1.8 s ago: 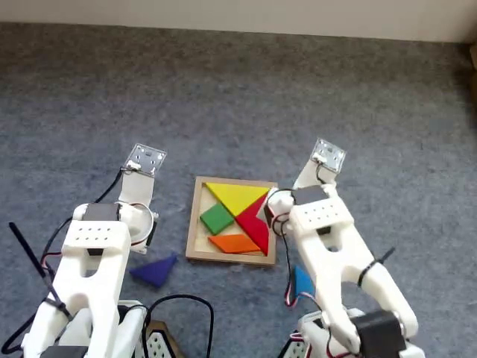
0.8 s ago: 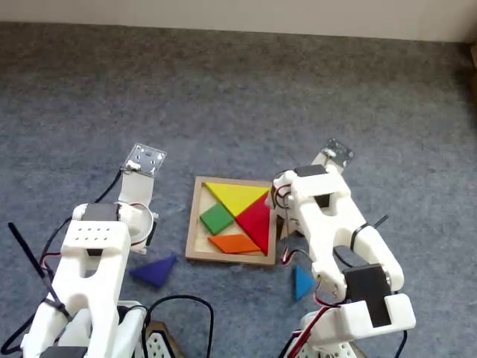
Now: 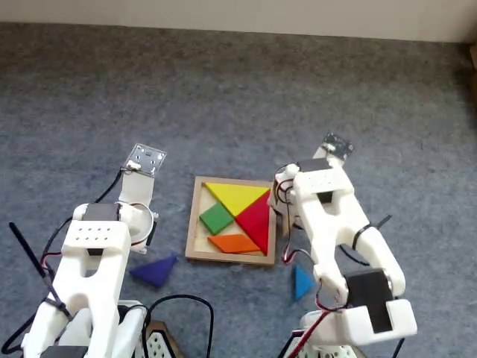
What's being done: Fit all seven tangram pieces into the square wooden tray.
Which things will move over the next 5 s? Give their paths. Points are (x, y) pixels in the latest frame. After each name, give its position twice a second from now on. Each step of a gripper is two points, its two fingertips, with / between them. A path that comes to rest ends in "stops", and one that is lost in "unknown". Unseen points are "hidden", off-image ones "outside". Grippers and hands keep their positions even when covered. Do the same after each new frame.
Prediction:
small tan triangle: (290, 222) hidden hidden (238, 229) hidden (240, 232) hidden hidden hidden (233, 227) hidden
orange parallelogram: (234, 244) (234, 244) (234, 244) (234, 244) (234, 244) (234, 244) (228, 244) (222, 243) stops
right gripper: (295, 224)/(284, 216) (277, 214)/(265, 213) (259, 222)/(248, 219) (242, 229)/(231, 224) (233, 227)/(222, 222) (243, 233)/(232, 231) (238, 236)/(227, 236) (229, 237)/(219, 237) (228, 226)/(217, 226) (225, 223)/(215, 223) (214, 239)/(205, 240)

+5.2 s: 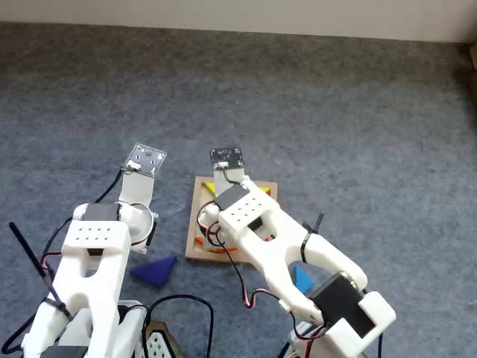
small light blue triangle: (303, 283) hidden (303, 283) (303, 283) (303, 283) (303, 283) hidden hidden hidden (285, 258) (284, 257)
right gripper: (217, 245)/(208, 245) (234, 241)/(225, 241) (253, 246)/(244, 246) (264, 250)/(254, 250) (282, 264)/(269, 263) (301, 278)/(284, 277) (301, 273)/(284, 272) (298, 267)/(283, 266) (296, 258)/(283, 257) (294, 257)/(283, 257) (288, 249)/(277, 247)

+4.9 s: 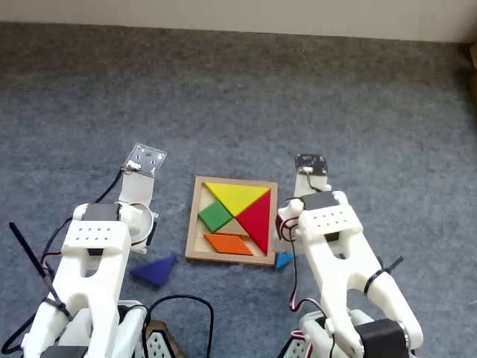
small light blue triangle: (284, 257) (285, 257) (282, 263) (283, 286) (284, 287) (288, 291) (272, 304) (272, 304) (265, 301) (240, 289) (226, 282)
left gripper: (142, 252)/(145, 251) (142, 252)/(145, 251) (142, 252)/(145, 251) (142, 252)/(145, 251) (142, 252)/(145, 251) (142, 252)/(145, 251) (142, 252)/(145, 251) (142, 252)/(145, 251) (142, 252)/(145, 250) (142, 251)/(145, 250) (156, 258)/(161, 259)
right gripper: (290, 249)/(278, 248) (279, 248)/(268, 246) (278, 248)/(267, 245) (285, 259)/(275, 258) (282, 282)/(271, 282) (279, 286)/(269, 286) (268, 268)/(259, 269) (277, 291)/(267, 295) (273, 300)/(264, 305) (253, 280)/(243, 285) (259, 266)/(248, 269)

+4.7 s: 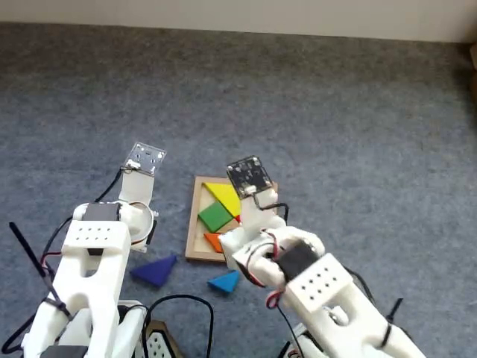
small light blue triangle: (226, 282) (227, 281) (227, 281) (228, 280) hidden hidden hidden hidden hidden (204, 208) (197, 206)
left gripper: (142, 251)/(145, 250) (166, 263)/(171, 265) (190, 274)/(198, 280) (215, 285)/(225, 295) (217, 280)/(228, 293) (219, 280)/(228, 291) (222, 280)/(228, 288) (220, 266)/(226, 274) (213, 230)/(221, 235) (206, 207)/(217, 208) (199, 199)/(218, 194)
right gripper: (241, 264)/(230, 268) (271, 268)/(261, 269) (302, 272)/(292, 270) (332, 276)/(323, 271) stops

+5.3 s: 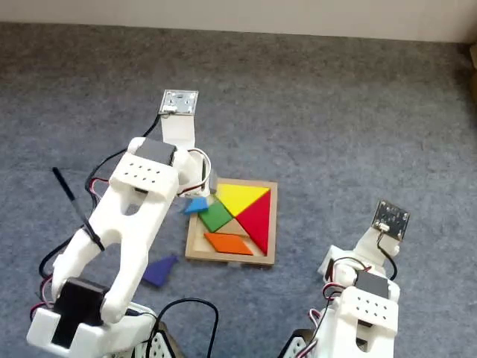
small light blue triangle: (196, 205) (196, 205) hidden hidden (183, 213) (183, 210) (183, 206) (181, 201) (183, 197) (191, 196) (202, 198)
left gripper: (196, 195)/(215, 192) (184, 214)/(200, 216) (190, 220)/(200, 223) (190, 214)/(199, 216) (190, 208)/(198, 209) (176, 203)/(189, 207) (171, 200)/(189, 207) (172, 196)/(190, 205) (177, 194)/(192, 203) (186, 193)/(194, 203) (198, 195)/(198, 206)

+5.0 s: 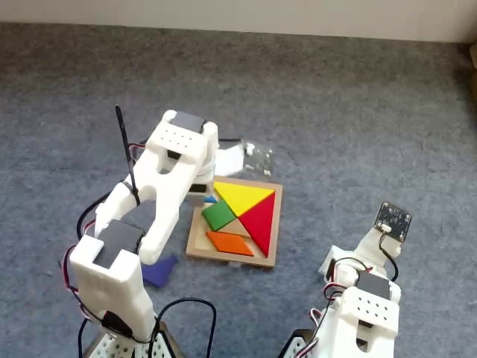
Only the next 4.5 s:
left gripper: (198, 195)/(198, 206) (206, 200)/(204, 219) (191, 192)/(196, 207) (187, 207)/(193, 215) (188, 205)/(193, 211) (191, 198)/(195, 203) (194, 192)/(199, 197) (198, 185)/(202, 190) (200, 200)/(205, 205) (203, 229)/(206, 234)

